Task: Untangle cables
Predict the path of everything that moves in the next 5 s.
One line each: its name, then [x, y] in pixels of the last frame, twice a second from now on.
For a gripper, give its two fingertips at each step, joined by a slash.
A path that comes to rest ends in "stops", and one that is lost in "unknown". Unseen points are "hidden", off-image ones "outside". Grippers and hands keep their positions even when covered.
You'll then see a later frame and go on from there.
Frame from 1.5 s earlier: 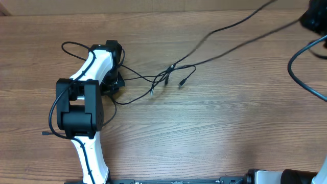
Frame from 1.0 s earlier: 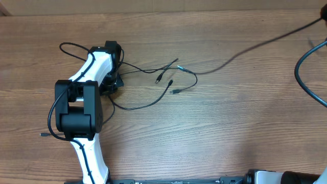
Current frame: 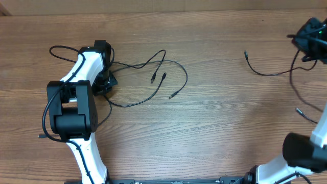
black cable with slim plugs: [291, 76] [282, 81] [273, 87] [266, 91] [267, 90] [269, 89] stops
long black USB cable: [120, 94] [120, 94] [120, 94] [120, 94] [121, 93] [122, 93] [123, 93] [123, 93] [123, 93] [131, 92] [144, 91]
short black USB cable: [135, 80] [135, 80] [135, 80] [136, 80] [139, 79] [143, 79] [146, 79] [146, 79] [146, 79] [154, 79] [167, 79]
robot's left gripper: [104, 94]/[104, 94] [105, 94]/[105, 94] [105, 94]/[105, 94] [106, 94]/[106, 93] [111, 92]/[111, 92] [114, 91]/[114, 91] [115, 91]/[115, 91] [116, 90]/[116, 90] [116, 90]/[116, 90] [119, 89]/[119, 89] [153, 93]/[153, 93]
robot's right gripper: [299, 47]/[299, 47] [267, 65]/[267, 65] [233, 73]/[239, 80] [224, 79]/[241, 93] [218, 84]/[238, 97] [187, 82]/[208, 91] [182, 88]/[188, 90] [186, 88]/[186, 88] [184, 88]/[184, 88] [178, 92]/[178, 92] [178, 92]/[179, 92]

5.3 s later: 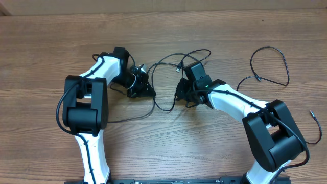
short black USB cable: [175, 79] [172, 78] [170, 77] [170, 77] [171, 79] [170, 77] [173, 77] [178, 75] [182, 71] [182, 73] [182, 75]
robot's left gripper: [156, 94]/[156, 94] [146, 87]/[149, 86] [139, 84]/[154, 80] [132, 86]/[147, 83] [145, 95]/[145, 95] [143, 85]/[143, 85] [150, 87]/[151, 87] [140, 86]/[153, 83] [138, 85]/[152, 82] [141, 94]/[153, 92] [146, 92]/[147, 91]
robot's right gripper: [178, 92]/[179, 92] [171, 88]/[185, 95] [174, 89]/[186, 95] [177, 93]/[183, 96] [170, 89]/[188, 96] [159, 92]/[175, 94] [145, 103]/[162, 98] [156, 98]/[156, 98] [172, 77]/[172, 77] [185, 81]/[185, 81] [187, 91]/[187, 91]

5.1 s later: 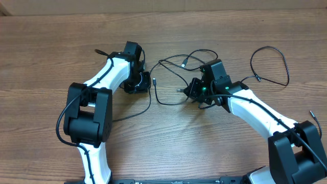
long black USB cable: [153, 89] [153, 89] [153, 89] [152, 89] [152, 89] [152, 88] [154, 87] [155, 85] [156, 86] [158, 87] [160, 88]
short black USB cable: [181, 76] [181, 80] [180, 84] stops
robot's left gripper: [146, 91]/[147, 91] [144, 91]/[151, 89] [140, 85]/[146, 84] [142, 84]/[149, 83] [146, 82]/[148, 82] [143, 86]/[143, 86] [152, 70]/[153, 70] [154, 70]/[154, 70] [139, 73]/[143, 72] [136, 79]/[141, 78] [139, 84]/[144, 83]
robot's right gripper: [185, 91]/[187, 92] [169, 86]/[188, 92] [168, 84]/[187, 93] [171, 84]/[190, 94] [172, 86]/[191, 96] [164, 89]/[183, 94] [150, 95]/[165, 98] [147, 93]/[157, 94] [145, 95]/[154, 95] [148, 96]/[149, 96] [153, 92]/[153, 92]

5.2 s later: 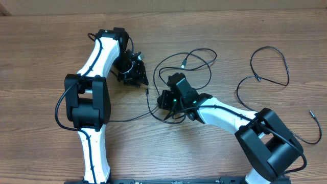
long black USB cable: [161, 88] [163, 88] [163, 88] [163, 90] [166, 92] [167, 93] [166, 92] [172, 88] [177, 88] stops
short black USB cable: [178, 86] [178, 84] [178, 74] [177, 71] [177, 71] [176, 70] [181, 72] [186, 67] [188, 63] stops
robot's left gripper: [141, 86]/[148, 84] [150, 93]/[150, 93] [143, 58]/[143, 58] [144, 56]/[144, 56] [143, 58]/[144, 58] [142, 55]/[142, 55] [116, 60]/[128, 54] [135, 82]/[153, 77] [153, 87]/[167, 86] [172, 89]/[184, 90] [147, 95]/[147, 95]
robot's right gripper: [160, 101]/[160, 101] [161, 98]/[174, 104] [150, 97]/[161, 96] [142, 89]/[155, 83] [142, 83]/[157, 76] [148, 98]/[157, 95] [144, 95]/[144, 95] [144, 67]/[144, 67] [182, 64]/[182, 64] [182, 59]/[182, 59] [193, 72]/[193, 72]

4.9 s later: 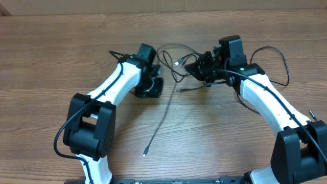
long black USB cable: [175, 86] [177, 86] [177, 86] [177, 86] [178, 86] [179, 86] [178, 84] [170, 83] [156, 84] [150, 86] [149, 87]
short black USB cable: [188, 65] [190, 66] [190, 66] [190, 66] [190, 66] [191, 66] [190, 68] [188, 70] [186, 70] [193, 59] [198, 62]
robot's left gripper: [159, 96]/[159, 96] [139, 93]/[153, 90] [165, 93]/[181, 92] [160, 90]/[160, 90] [149, 89]/[165, 89] [169, 89]/[188, 93] [173, 91]/[177, 92] [147, 88]/[147, 88] [109, 93]/[109, 93] [103, 94]/[103, 94] [102, 93]/[103, 93]
robot's right gripper: [186, 68]/[186, 68] [202, 77]/[202, 77] [200, 77]/[200, 77] [200, 78]/[200, 78] [200, 78]/[200, 78] [200, 78]/[200, 78] [200, 78]/[200, 78] [203, 84]/[203, 84] [204, 85]/[204, 85] [213, 52]/[213, 52] [229, 67]/[229, 67]

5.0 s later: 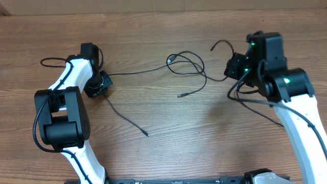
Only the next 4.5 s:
short black USB cable: [198, 62] [198, 73] [196, 80] [195, 85] [195, 86] [196, 86] [196, 86] [196, 86] [189, 88] [189, 93]
robot's left gripper: [102, 93]/[103, 93] [102, 93]/[103, 93] [102, 93]/[103, 93] [103, 93]/[103, 93] [103, 93]/[103, 93] [103, 93]/[103, 93] [103, 93]/[103, 93] [103, 92]/[104, 92] [103, 92]/[104, 91] [116, 90]/[123, 87]
robot's right gripper: [229, 67]/[229, 67] [225, 91]/[225, 91] [218, 110]/[218, 110] [211, 113]/[223, 123] [203, 92]/[224, 101] [172, 80]/[193, 80] [172, 74]/[188, 73] [171, 72]/[184, 72] [173, 75]/[173, 75] [187, 70]/[187, 70]

